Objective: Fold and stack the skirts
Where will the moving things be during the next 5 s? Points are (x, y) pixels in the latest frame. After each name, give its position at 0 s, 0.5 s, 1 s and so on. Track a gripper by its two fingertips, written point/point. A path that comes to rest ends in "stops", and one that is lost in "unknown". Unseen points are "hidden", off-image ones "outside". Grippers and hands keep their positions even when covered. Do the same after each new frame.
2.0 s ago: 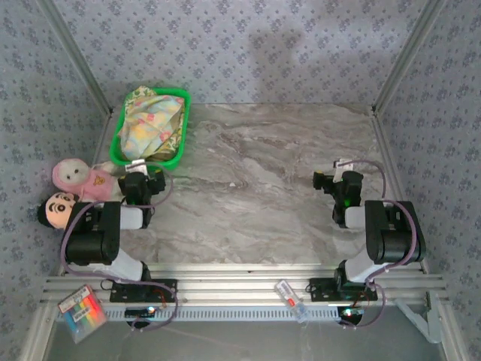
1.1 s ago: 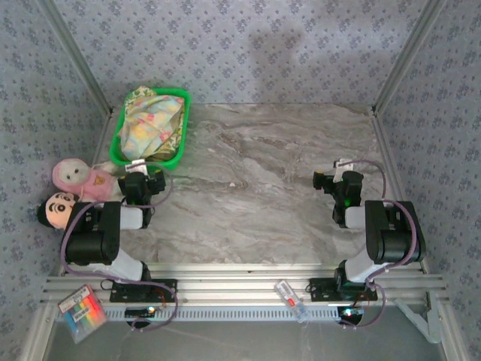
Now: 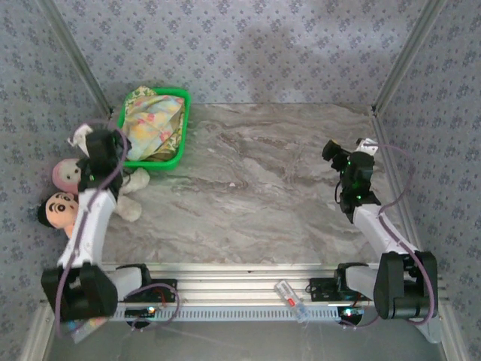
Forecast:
pastel floral skirt: (149, 126) (150, 126) (159, 126) (192, 137) (226, 147) (259, 157) (258, 159) (257, 160) (263, 158) (268, 156) (271, 126)
robot's left gripper: (92, 157)/(115, 137) (117, 133)/(140, 119) (174, 118)/(174, 118) (255, 152)/(262, 155) (223, 138)/(249, 138) (201, 156)/(225, 146) (200, 156)/(223, 146) (208, 159)/(230, 149) (207, 160)/(230, 150) (205, 159)/(228, 150) (185, 141)/(208, 129)
robot's right gripper: (334, 142)/(358, 154) (331, 143)/(351, 158) (327, 148)/(347, 163) (320, 146)/(341, 160) (291, 158)/(313, 165) (264, 168)/(272, 165) (253, 193)/(271, 178) (292, 153)/(306, 152) (287, 153)/(293, 153) (296, 137)/(296, 136) (258, 162)/(258, 161)

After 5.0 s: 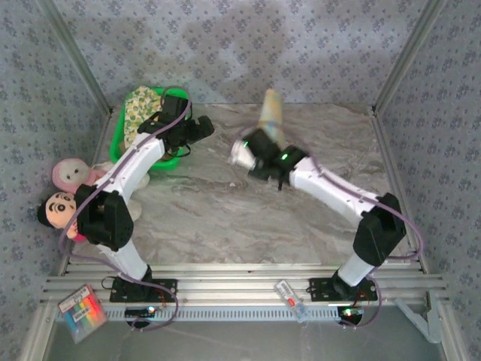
pastel floral skirt: (271, 126) (257, 179) (258, 181) (259, 184) (259, 184) (259, 184) (262, 180) (267, 177) stops
robot's left gripper: (185, 141)/(208, 129) (194, 171)/(216, 160) (188, 192)/(209, 181) (181, 191)/(202, 177) (181, 194)/(202, 180) (181, 192)/(201, 177) (183, 189)/(204, 175) (199, 183)/(218, 172) (203, 179)/(214, 172) (199, 186)/(210, 177) (196, 185)/(206, 176)
robot's right gripper: (259, 159)/(259, 159) (258, 223)/(258, 222) (256, 226)/(264, 219) (272, 214)/(287, 215) (245, 243)/(252, 235) (254, 244)/(258, 238) (274, 212)/(275, 212) (281, 220)/(282, 220) (280, 220)/(280, 220) stops

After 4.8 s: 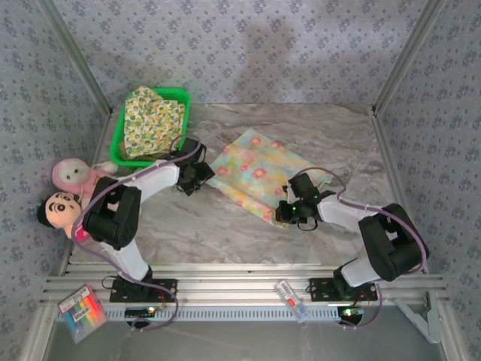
pastel floral skirt: (265, 176) (265, 175) (265, 175) (264, 174) (245, 148) (240, 128) (249, 126) (259, 142) (259, 162) (257, 171) (257, 170)
robot's left gripper: (195, 188)/(209, 176) (199, 185)/(207, 178) (205, 180)/(212, 174) (208, 180)/(208, 179) (200, 105)/(201, 105) (200, 71)/(201, 71) (221, 60)/(221, 59) (223, 87)/(223, 87) (186, 187)/(209, 177) (215, 176)/(238, 168) (209, 195)/(231, 185)
robot's right gripper: (277, 218)/(278, 218) (277, 217)/(277, 217) (276, 217)/(277, 217) (276, 217)/(276, 217) (297, 146)/(298, 146) (314, 115)/(314, 115) (322, 87)/(322, 87) (309, 128)/(310, 127) (283, 194)/(306, 180) (273, 185)/(294, 195) (260, 177)/(278, 189)

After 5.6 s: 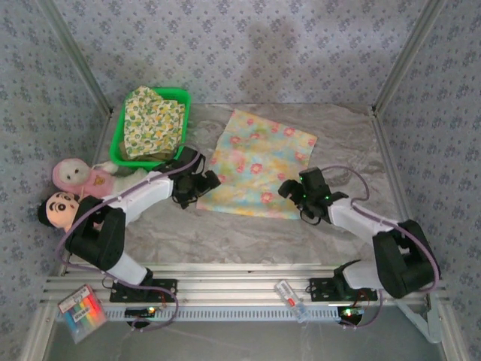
pastel floral skirt: (257, 168) (257, 168) (257, 168) (256, 167) (256, 167) (256, 168) (254, 166) (256, 152) (257, 146) stops
robot's left gripper: (194, 200)/(215, 185) (188, 210)/(209, 195) (189, 210)/(210, 194) (190, 210)/(211, 194) (193, 210)/(207, 198) (198, 207)/(202, 204) (194, 200)/(194, 199) (206, 129)/(207, 129) (214, 110)/(215, 110) (220, 111)/(221, 111) (219, 106)/(235, 103)
robot's right gripper: (284, 191)/(302, 205) (297, 215)/(307, 225) (296, 213)/(302, 220) (295, 214)/(298, 217) (297, 217)/(298, 217) (297, 218)/(298, 218) (298, 210)/(299, 210) (315, 158)/(315, 158) (315, 138)/(315, 139) (311, 142)/(312, 142) (310, 135)/(314, 141)

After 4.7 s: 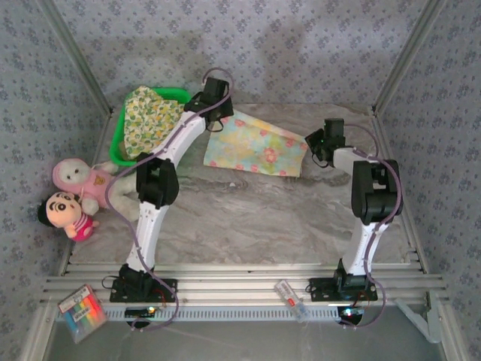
pastel floral skirt: (256, 145) (260, 147) (258, 149) (256, 158) (252, 172) (252, 172) (253, 171) (253, 171) (259, 173) (270, 176) (268, 176)
robot's left gripper: (223, 108)/(223, 108) (219, 112)/(240, 107) (228, 147)/(248, 140) (222, 169)/(242, 161) (223, 144)/(242, 134) (220, 149)/(238, 138) (219, 148)/(238, 138) (230, 147)/(251, 138) (227, 169)/(247, 161) (255, 176)/(272, 170) (258, 192)/(269, 188)
robot's right gripper: (310, 140)/(311, 141) (305, 128)/(318, 146) (277, 143)/(294, 157) (271, 157)/(288, 166) (260, 143)/(277, 152) (253, 134)/(268, 144) (270, 134)/(284, 145) (262, 148)/(279, 158) (270, 158)/(287, 169) (301, 175)/(317, 191) (311, 181)/(326, 200)

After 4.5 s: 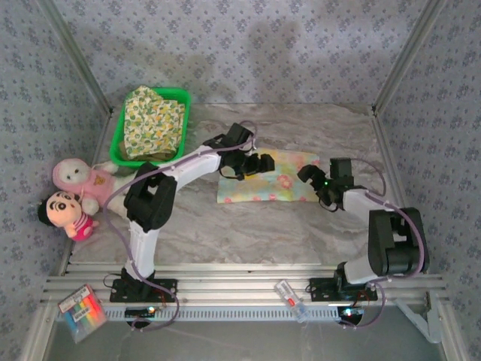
robot's left gripper: (254, 176)/(272, 170) (258, 192)/(269, 188) (256, 192)/(266, 187) (254, 192)/(264, 187) (252, 192)/(263, 186) (252, 192)/(263, 186) (252, 191)/(263, 185) (252, 191)/(263, 185) (252, 191)/(262, 186) (269, 199)/(271, 198) (245, 186)/(253, 182)
robot's right gripper: (301, 175)/(317, 191) (311, 181)/(326, 200) (306, 185)/(319, 203) (302, 181)/(312, 199) (301, 182)/(311, 202) (303, 188)/(311, 207) (306, 184)/(313, 199) (306, 184)/(313, 197) (311, 186)/(311, 187) stops

